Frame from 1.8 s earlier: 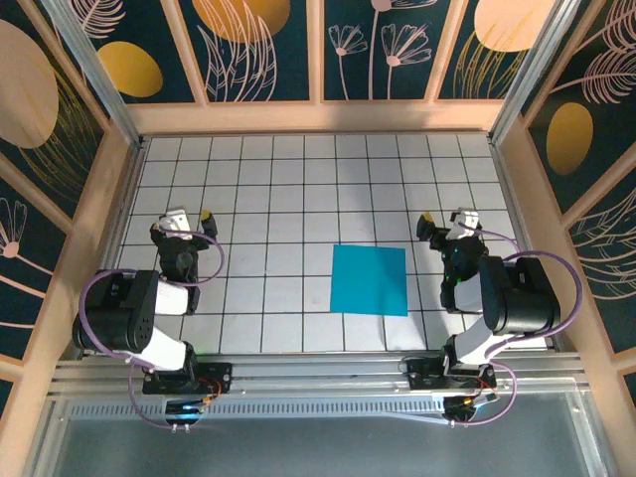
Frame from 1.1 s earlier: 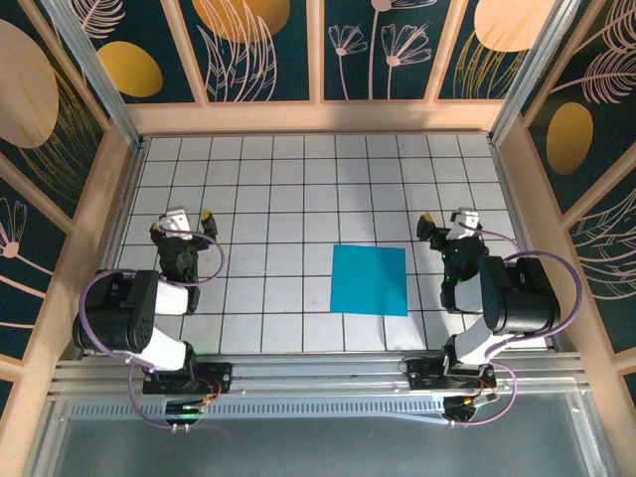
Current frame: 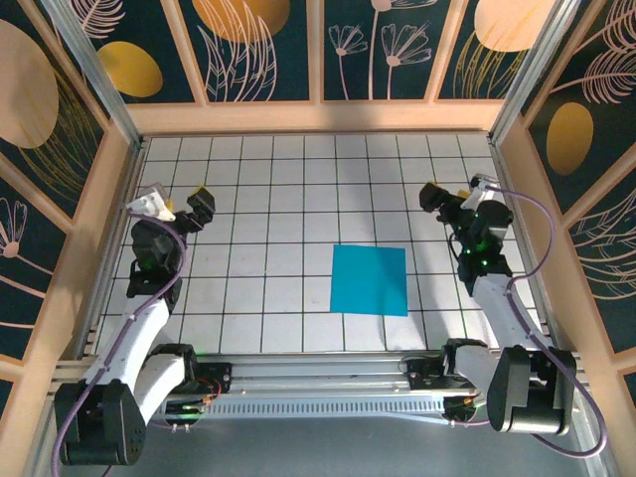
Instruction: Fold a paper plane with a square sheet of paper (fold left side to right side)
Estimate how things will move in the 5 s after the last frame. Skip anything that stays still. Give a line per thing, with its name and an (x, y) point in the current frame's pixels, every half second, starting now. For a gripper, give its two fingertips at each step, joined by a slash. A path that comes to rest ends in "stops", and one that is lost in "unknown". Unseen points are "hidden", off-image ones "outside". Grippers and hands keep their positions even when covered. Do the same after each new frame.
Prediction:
blue square paper: (369, 280) (369, 280) (360, 275) (337, 263) (324, 256) (324, 256) (324, 256) (322, 256) (320, 255) (317, 253) (336, 245)
robot's left gripper: (170, 199)/(200, 187) (230, 250)/(245, 234) (236, 253)/(250, 236) (236, 253)/(250, 237) (258, 256)/(268, 247) (294, 257)/(303, 252) (292, 265)/(301, 261) (292, 265)/(300, 261) (292, 265)/(300, 261) (290, 261)/(302, 255) (261, 234)/(277, 227)
robot's right gripper: (429, 184)/(457, 193) (353, 255)/(374, 263) (330, 269)/(352, 277) (295, 253)/(317, 260) (311, 231)/(337, 237) (339, 236)/(369, 242) (333, 234)/(364, 236) (328, 240)/(359, 240) (318, 249)/(344, 248) (316, 253)/(331, 252) (330, 242)/(339, 242)

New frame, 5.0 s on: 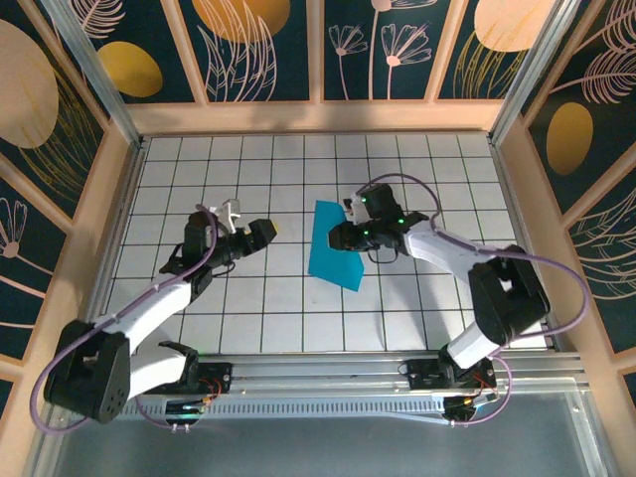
blue square paper: (336, 245) (349, 244) (342, 247) (341, 240) (340, 233) (340, 229) (337, 239) (326, 269) stops
robot's left gripper: (261, 235)/(277, 227) (276, 228)/(285, 233) (287, 228)/(295, 233) (298, 231)/(304, 236) (314, 232)/(318, 237) (316, 229)/(316, 230) (312, 237)/(312, 237) (301, 272)/(301, 272) (291, 276)/(291, 276) (292, 272)/(293, 272) (297, 265)/(310, 261)
robot's right gripper: (329, 242)/(338, 243) (334, 233)/(339, 231) (328, 230)/(331, 229) (330, 219)/(332, 219) (330, 212)/(332, 212) (337, 208)/(339, 209) (348, 206)/(361, 208) (360, 234)/(371, 238) (348, 262)/(350, 262) (344, 272)/(346, 273) (343, 273)/(346, 274)

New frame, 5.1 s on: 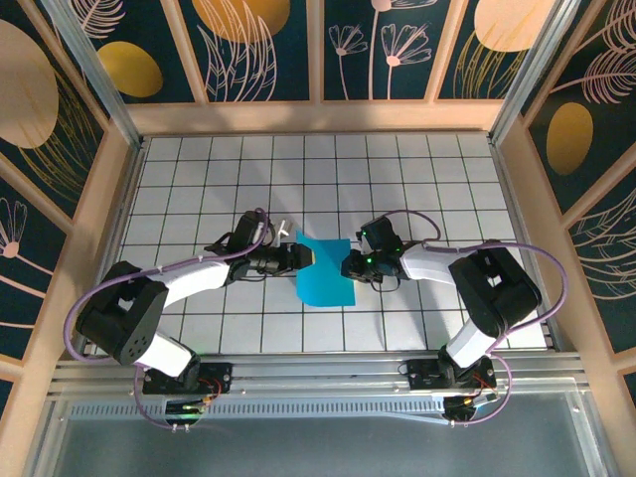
robot's left gripper: (300, 264)/(314, 260) (317, 265)/(326, 262) (322, 267)/(322, 267) (321, 266)/(322, 266) (322, 267)/(323, 267) (310, 261)/(320, 259) (309, 265)/(323, 262) (313, 266)/(325, 264) stops
robot's right gripper: (343, 273)/(346, 274) (342, 273)/(344, 273) (341, 265)/(343, 265) (336, 255)/(347, 259) (329, 264)/(333, 266) (338, 264)/(338, 264) (343, 269)/(343, 269) (344, 269)/(344, 269) (346, 266)/(355, 269) (367, 251)/(379, 255) (369, 256)/(384, 261)

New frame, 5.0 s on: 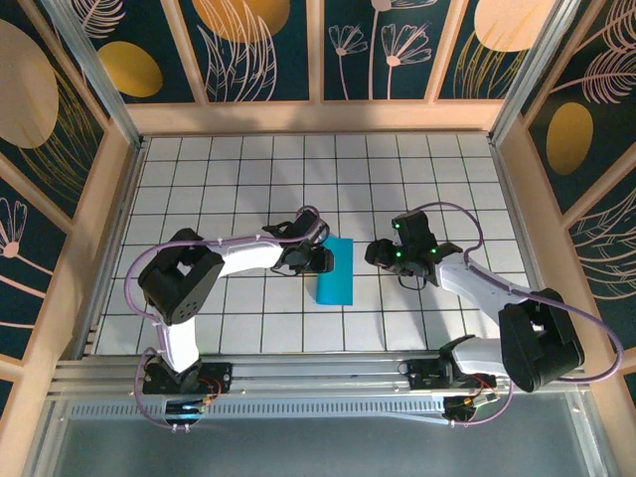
robot's left gripper: (315, 267)/(328, 266) (315, 267)/(329, 267) (315, 267)/(330, 267) (315, 267)/(331, 268) (315, 267)/(330, 267) (315, 267)/(330, 267) (315, 267)/(330, 267) (315, 267)/(330, 267) (314, 267)/(330, 267) (314, 266)/(332, 266) (323, 246)/(324, 246)
robot's right gripper: (369, 256)/(384, 261) (368, 256)/(386, 262) (369, 256)/(386, 263) (370, 256)/(387, 263) (370, 256)/(387, 263) (368, 256)/(386, 263) (364, 258)/(379, 263) (347, 271)/(353, 273) (343, 276)/(344, 276) stops

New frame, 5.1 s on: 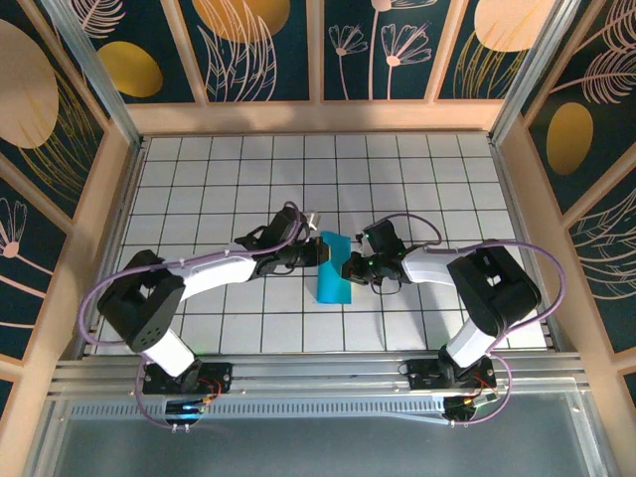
robot's left gripper: (327, 253)/(328, 253) (325, 270)/(325, 270) (319, 275)/(319, 274) (306, 271)/(306, 271) (326, 275)/(326, 275) (325, 276)/(325, 276) (325, 276)/(326, 276) (325, 276)/(326, 276) (321, 281)/(322, 281) (314, 292)/(314, 292) (324, 285)/(325, 285)
robot's right gripper: (343, 276)/(343, 277) (343, 276)/(343, 277) (343, 277)/(344, 277) (343, 277)/(344, 277) (343, 277)/(344, 277) (343, 276)/(343, 276) (335, 264)/(335, 264) (330, 264)/(330, 265) stops

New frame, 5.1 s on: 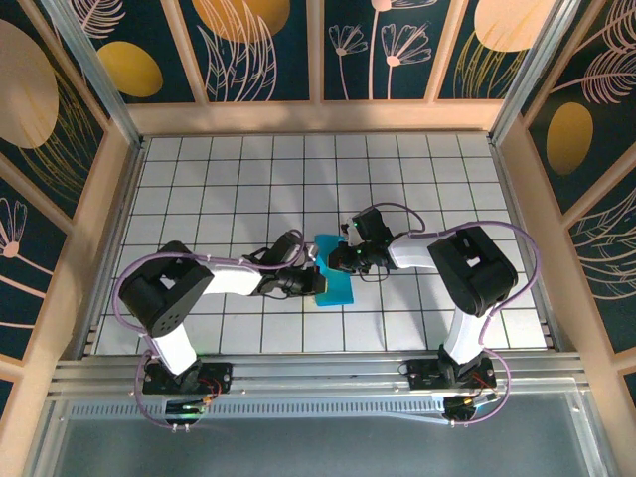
robot's left gripper: (325, 288)/(325, 288) (326, 293)/(326, 293) (323, 306)/(323, 306) (326, 275)/(326, 275) (324, 283)/(324, 283) (323, 282)/(324, 282) (323, 282)/(324, 282) (328, 273)/(328, 273) (324, 270)/(325, 270) (323, 271)/(323, 271) (316, 256)/(316, 256)
robot's right gripper: (330, 266)/(330, 266) (330, 266)/(330, 266) (330, 266)/(330, 266) (329, 266)/(330, 267) (329, 266)/(329, 267) (336, 254)/(336, 254) (332, 290)/(332, 291) stops

